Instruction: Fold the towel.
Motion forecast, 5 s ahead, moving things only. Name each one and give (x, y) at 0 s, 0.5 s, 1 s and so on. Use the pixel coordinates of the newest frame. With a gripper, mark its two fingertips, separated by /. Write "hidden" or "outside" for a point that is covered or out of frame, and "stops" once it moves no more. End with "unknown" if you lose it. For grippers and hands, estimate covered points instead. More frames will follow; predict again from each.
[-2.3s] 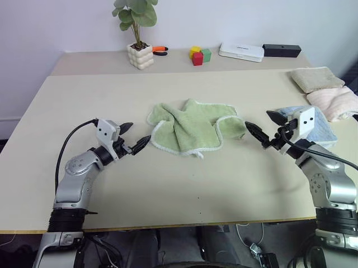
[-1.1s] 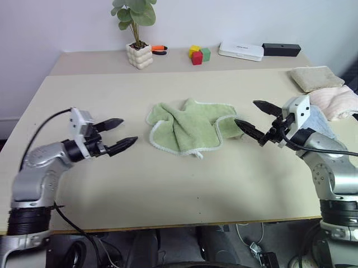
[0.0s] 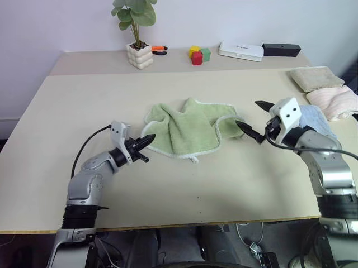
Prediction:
green towel: (192, 128) (191, 129) (187, 132) (182, 151) (181, 160) stops
left gripper: (154, 135)/(156, 135) (150, 134)/(151, 135) (143, 138)/(144, 140) (123, 165)/(125, 167) (126, 181)/(128, 182) (111, 153)/(125, 161) (105, 135)/(120, 145) (98, 115)/(118, 116) (114, 125)/(125, 126) (130, 135)/(131, 136) (127, 127)/(128, 127)
right gripper: (255, 102)/(235, 121) (245, 111)/(232, 123) (237, 127)/(234, 131) (248, 164)/(246, 168) (247, 155)/(247, 179) (252, 132)/(240, 147) (249, 144)/(245, 147) (240, 141)/(238, 142) (239, 142)/(237, 143) (238, 142)/(237, 143) (237, 139)/(235, 140)

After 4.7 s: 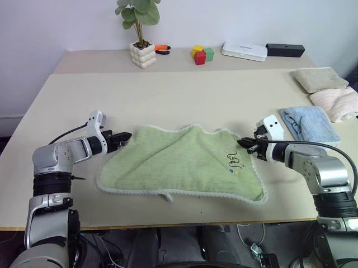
green towel: (182, 163) (179, 161) (179, 161) (179, 162) (180, 162) (178, 159) (172, 68) (168, 126) (169, 135) (163, 133) (164, 133)
left gripper: (131, 133)/(132, 134) (124, 122)/(126, 122) (123, 135)/(125, 135) (128, 132)/(130, 132) (132, 131)/(134, 131) (126, 124)/(128, 125) (103, 35)/(105, 36) (93, 118)/(95, 119) (91, 134)/(92, 135) (91, 117)/(92, 118) (94, 115)/(101, 117)
right gripper: (238, 140)/(237, 141) (236, 138)/(234, 140) (236, 140)/(234, 141) (235, 140)/(233, 141) (234, 140)/(233, 141) (238, 135)/(237, 136) (246, 36)/(244, 37) (251, 128)/(249, 130) (252, 131)/(251, 132) (234, 120)/(232, 122) (237, 116)/(230, 121)

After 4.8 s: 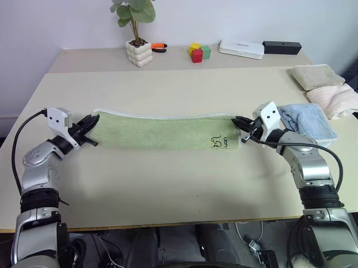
green towel: (164, 132) (163, 133) (164, 133) (163, 134) (163, 134) (162, 134) (160, 135) (161, 135) (176, 136) (191, 137) (185, 137)
left gripper: (98, 114)/(100, 116) (87, 116)/(104, 119) (98, 95)/(104, 96) (118, 119)/(120, 119) (109, 124)/(125, 126) (111, 121)/(127, 130) (117, 125)/(128, 140) (121, 133)/(129, 149) (123, 133)/(132, 149) stops
right gripper: (233, 118)/(231, 119) (244, 113)/(229, 124) (223, 104)/(218, 108) (225, 121)/(223, 122) (253, 123)/(233, 126) (240, 137)/(228, 137) (226, 148)/(221, 141) (229, 145)/(221, 130) (240, 136)/(235, 127) (251, 126)/(249, 125) (221, 126)/(214, 130)

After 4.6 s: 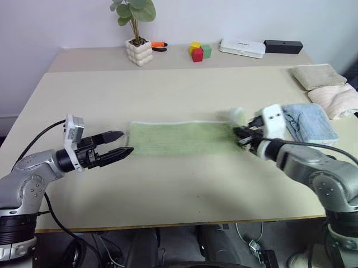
green towel: (189, 137) (184, 137) (179, 138) (178, 138) (175, 138) (176, 138) (179, 138) (184, 138) (193, 137) (211, 134) (216, 136)
left gripper: (124, 133)/(134, 148) (124, 135)/(134, 150) (123, 137)/(134, 152) (126, 140)/(137, 153) (125, 146)/(137, 149) (126, 157)/(139, 153) (129, 151)/(138, 144) (138, 140)/(142, 133) (163, 132)/(165, 130) (222, 131)/(227, 133) (230, 140)/(244, 147)
right gripper: (234, 130)/(233, 128) (217, 126)/(209, 130) (200, 122)/(186, 132) (200, 112)/(190, 118) (200, 125)/(197, 127) (209, 110)/(195, 122) (221, 116)/(207, 134) (228, 123)/(219, 145) (239, 121)/(227, 143) (260, 112)/(245, 134) (259, 113)/(243, 133)

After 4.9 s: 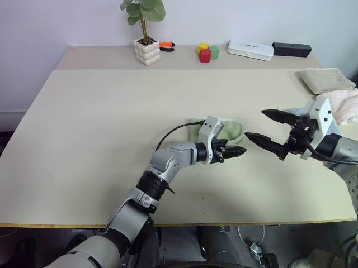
green towel: (216, 136) (216, 137) (216, 137) (216, 138) (216, 138) (215, 137) (214, 138) (208, 137) (159, 130) (110, 123) (83, 118)
left gripper: (232, 142)/(247, 150) (223, 133)/(233, 138) (213, 125)/(219, 127) (205, 122)/(207, 122) (185, 116)/(198, 115) (177, 123)/(190, 121) (188, 141)/(195, 137) (197, 141)/(204, 138) (153, 136)/(157, 133) (108, 131)/(109, 129) (84, 127)/(83, 126)
right gripper: (261, 111)/(244, 133) (249, 118)/(237, 133) (237, 125)/(230, 132) (227, 135)/(225, 136) (253, 125)/(240, 125) (264, 115)/(245, 121) (255, 115)/(239, 133) (256, 122)/(243, 144) (250, 119)/(237, 142) (244, 117)/(232, 140) (240, 114)/(229, 138)

